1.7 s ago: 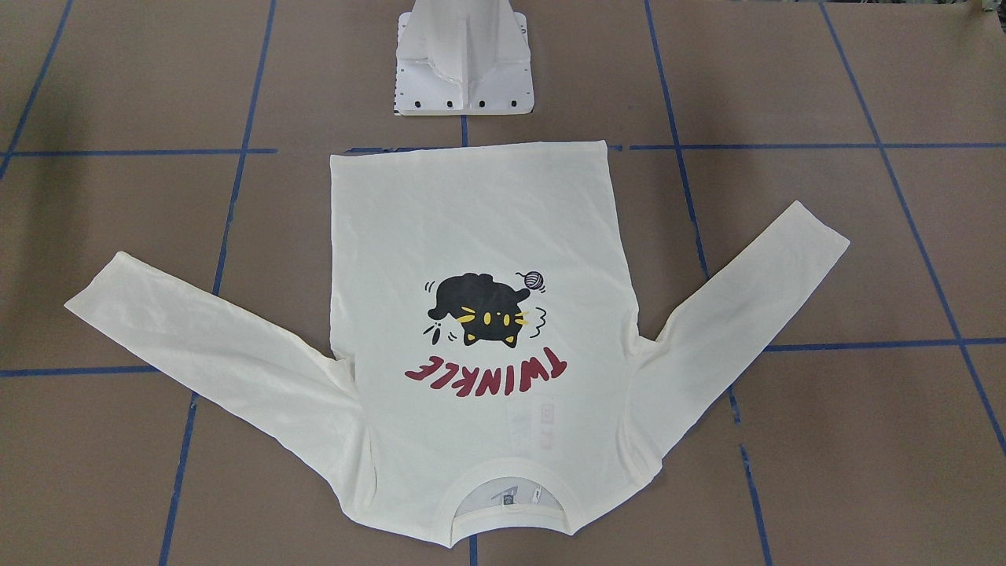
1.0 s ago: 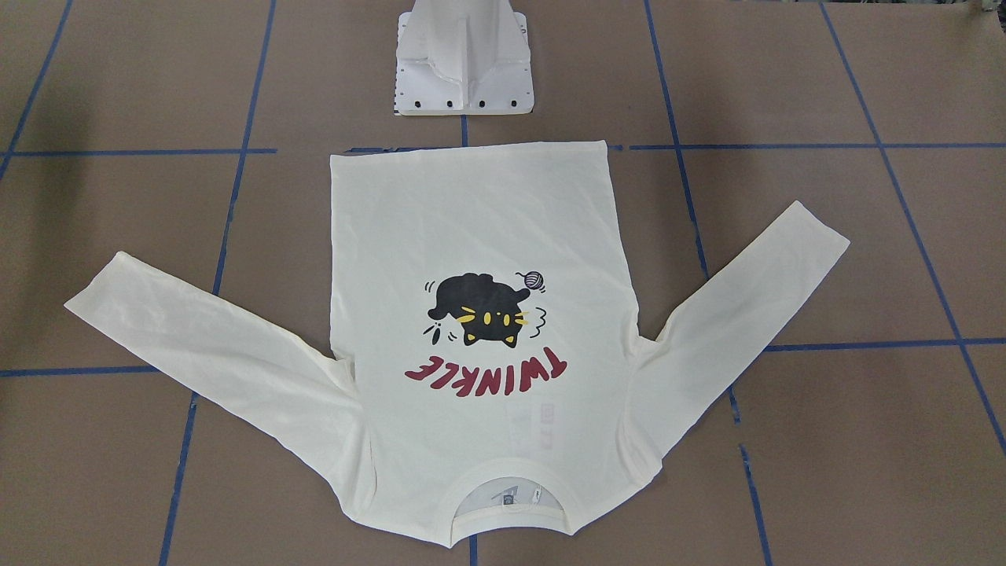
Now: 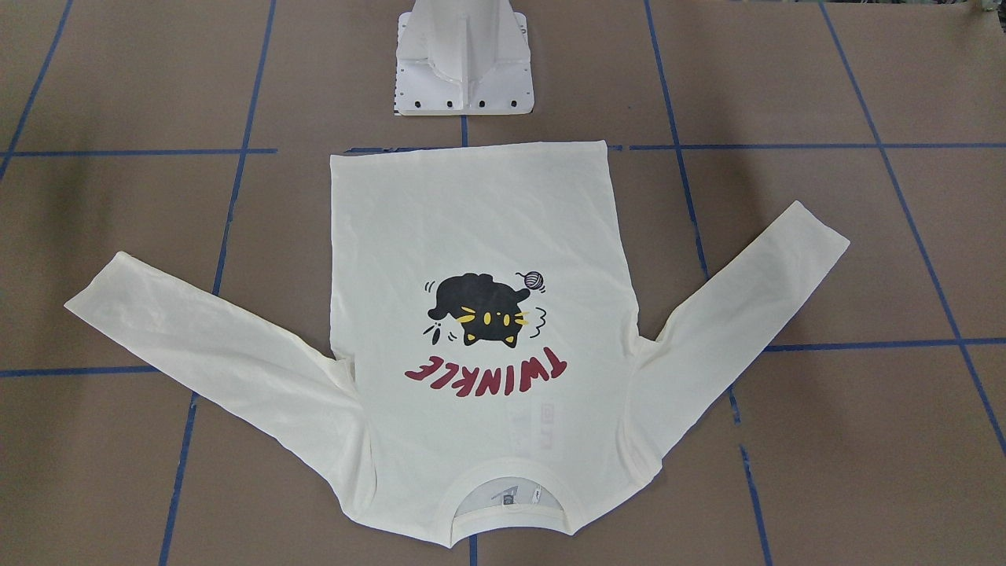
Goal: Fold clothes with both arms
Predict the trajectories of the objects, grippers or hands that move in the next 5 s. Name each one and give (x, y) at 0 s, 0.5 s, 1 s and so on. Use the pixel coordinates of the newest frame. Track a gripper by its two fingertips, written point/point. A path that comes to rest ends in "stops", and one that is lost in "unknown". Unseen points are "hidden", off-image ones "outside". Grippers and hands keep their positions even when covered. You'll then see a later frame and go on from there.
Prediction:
robot's right gripper: outside (17, 278)/outside (110, 295)/(51, 309) (95, 306)/(47, 316) (86, 306)/(43, 315) (86, 306)/(50, 313) (92, 305)/(59, 312) (93, 305)/(66, 311) (88, 309)/(87, 309) (111, 291)/(109, 292) (222, 288)/(221, 288)

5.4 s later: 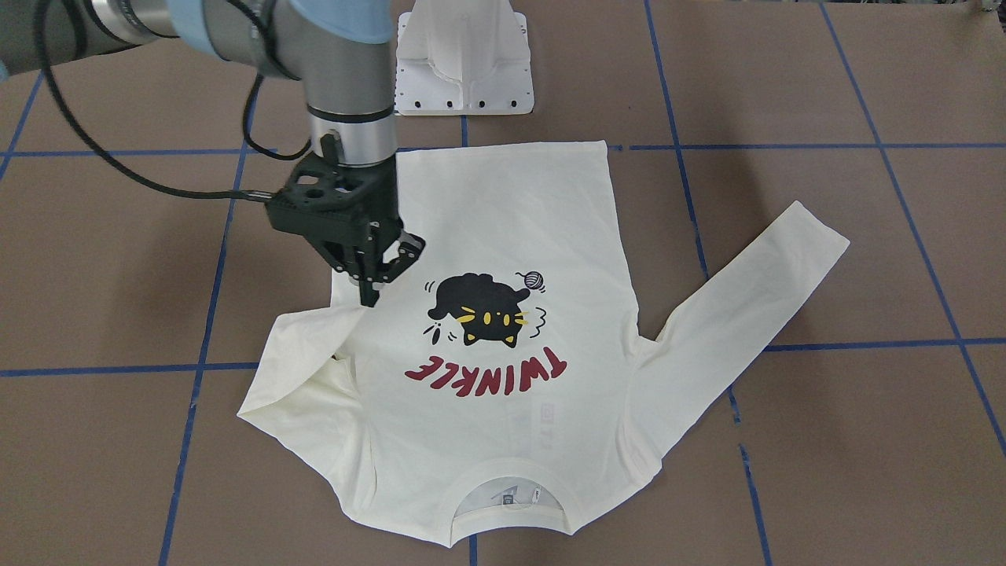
robot's left gripper: outside outside outside outside outside outside/(993, 237) (964, 266)/(904, 237) (901, 240)/(848, 214) (854, 236)/(810, 214) (836, 230)/(794, 207) (830, 228)/(791, 206)
robot's right gripper: (368, 303)/(367, 303) (574, 316)/(572, 316) (618, 301)/(614, 301) (645, 303)/(605, 297) (606, 341)/(533, 325) (422, 354)/(342, 352) (204, 327)/(119, 344) (84, 294)/(5, 313) (57, 274)/outside stops

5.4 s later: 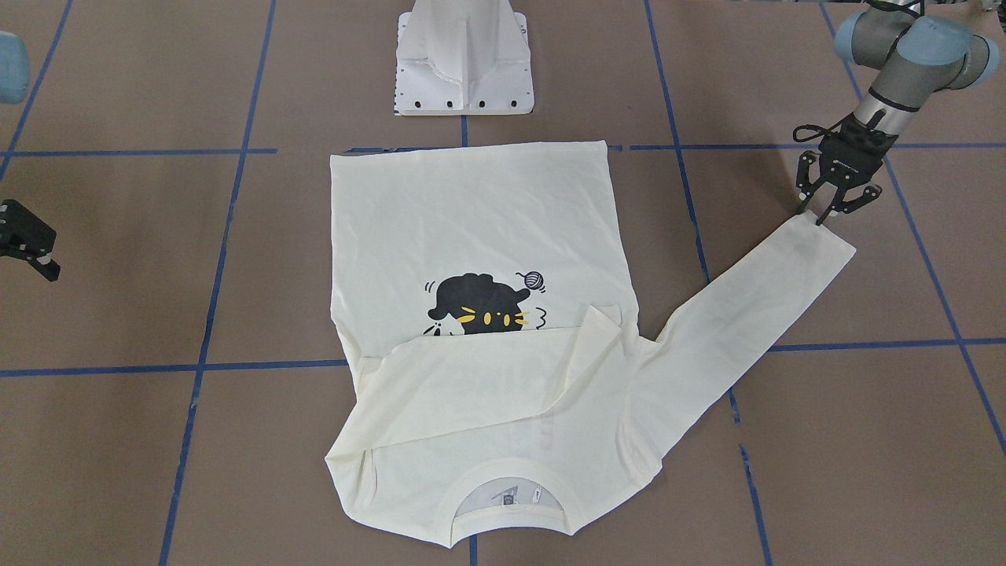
cream long-sleeve cat shirt: (517, 336) (515, 338) (512, 339) (505, 339) (495, 338) stops
robot's left gripper: (818, 226)/(796, 213) (801, 220)/(801, 219) (775, 229)/(774, 229) (694, 289)/(693, 289) (553, 360)/(552, 360) (393, 326)/(392, 325) (374, 288)/(363, 280) (414, 311)/(367, 277) (501, 302)/(446, 269) (578, 269)/(522, 236) (636, 280)/(579, 243)
robot's right gripper: (55, 276)/outside (55, 277)/outside (18, 269)/outside outside outside outside outside outside (24, 263)/outside (196, 284)/(125, 298) (341, 311)/(274, 321)

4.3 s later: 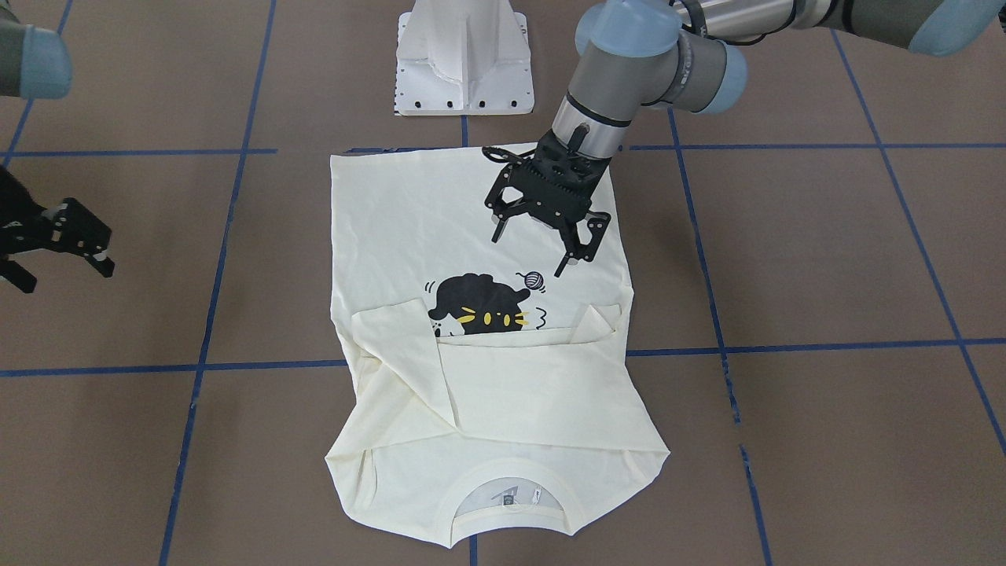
robot's left gripper: (551, 275)/(496, 243) (617, 275)/(560, 239) (655, 284)/(597, 246) (760, 304)/(696, 272) (771, 305)/(706, 274) stops
robot's right gripper: (110, 273)/(38, 287) (294, 300)/(224, 312) (397, 330)/(335, 338) (428, 328)/(374, 334) (437, 310)/(396, 316) (430, 307)/(401, 312) (427, 304)/(406, 308) (425, 304)/(408, 307) (415, 307)/(411, 307) (415, 307)/(415, 307) (403, 325)/(403, 325)

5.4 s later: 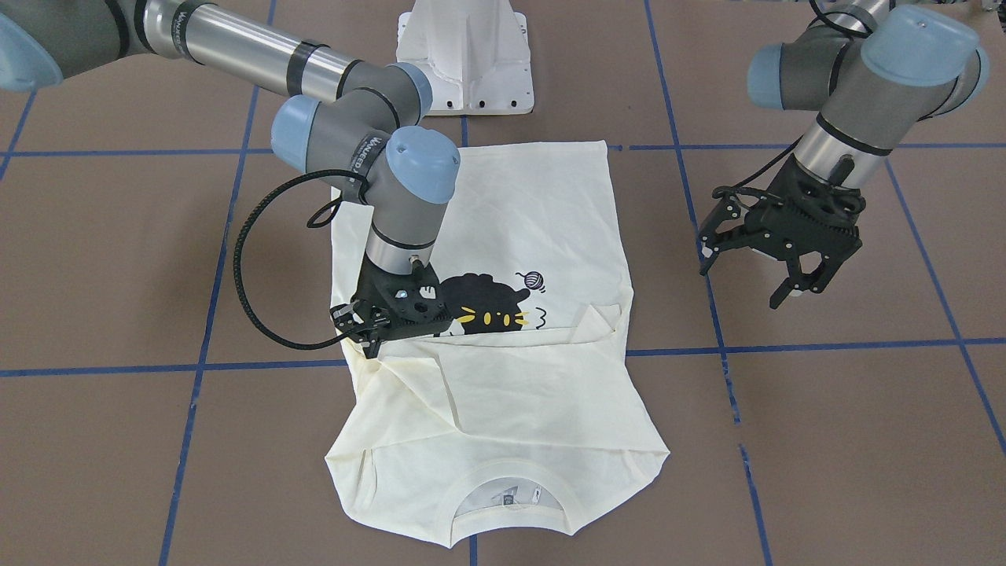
robot's left gripper: (769, 304)/(704, 274) (767, 304)/(703, 274) (766, 303)/(702, 273) (746, 292)/(683, 263) (692, 231)/(635, 208) (651, 171)/(605, 158) (622, 148)/(590, 144) (612, 149)/(588, 147) (605, 154)/(580, 152) (599, 154)/(580, 152) (594, 154)/(592, 154)
robot's right gripper: (371, 352)/(371, 352) (342, 372)/(342, 372) (365, 376)/(339, 380) (395, 338)/(329, 342) (400, 243)/(344, 244) (388, 175)/(341, 172) (376, 168)/(331, 163) stops

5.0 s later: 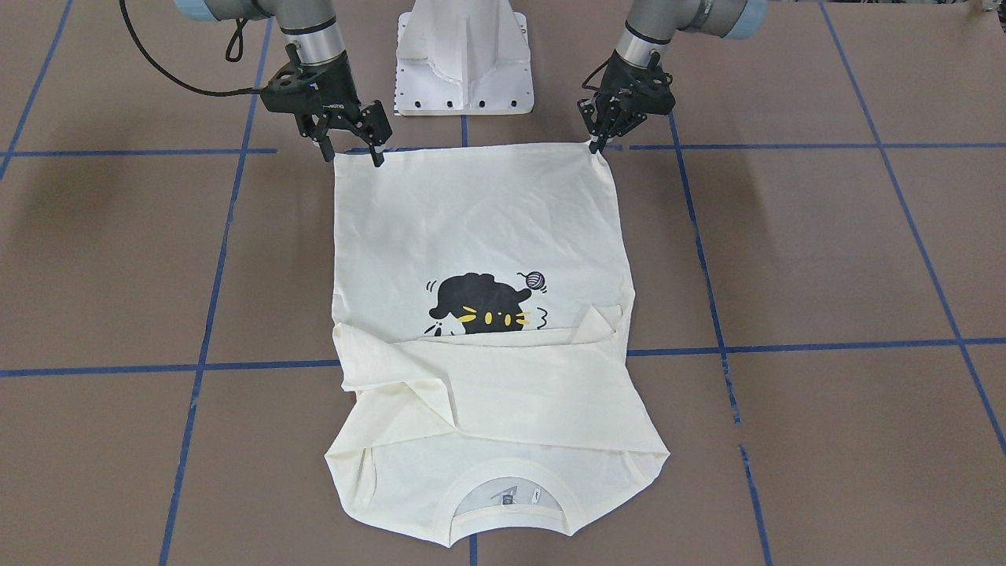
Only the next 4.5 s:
cream long-sleeve cat shirt: (487, 338) (487, 338) (487, 338) (487, 338) (487, 338) (487, 338) (487, 336) (486, 332) (486, 329) (477, 231)
robot's left gripper: (594, 154)/(592, 154) (589, 152)/(588, 152) (586, 151)/(585, 151) (586, 151)/(584, 151) (585, 151)/(583, 151) (585, 151)/(583, 150) (585, 150)/(583, 150) (584, 150)/(582, 150) (575, 131)/(573, 131) (583, 27)/(581, 27)
robot's right gripper: (379, 166)/(333, 162) (378, 156)/(337, 150) (350, 161)/(316, 153) (348, 160)/(320, 153) (346, 161)/(325, 157) (349, 162)/(329, 158) (347, 164)/(330, 160) (339, 163)/(338, 162) (339, 146)/(338, 146) (310, 45)/(309, 45)

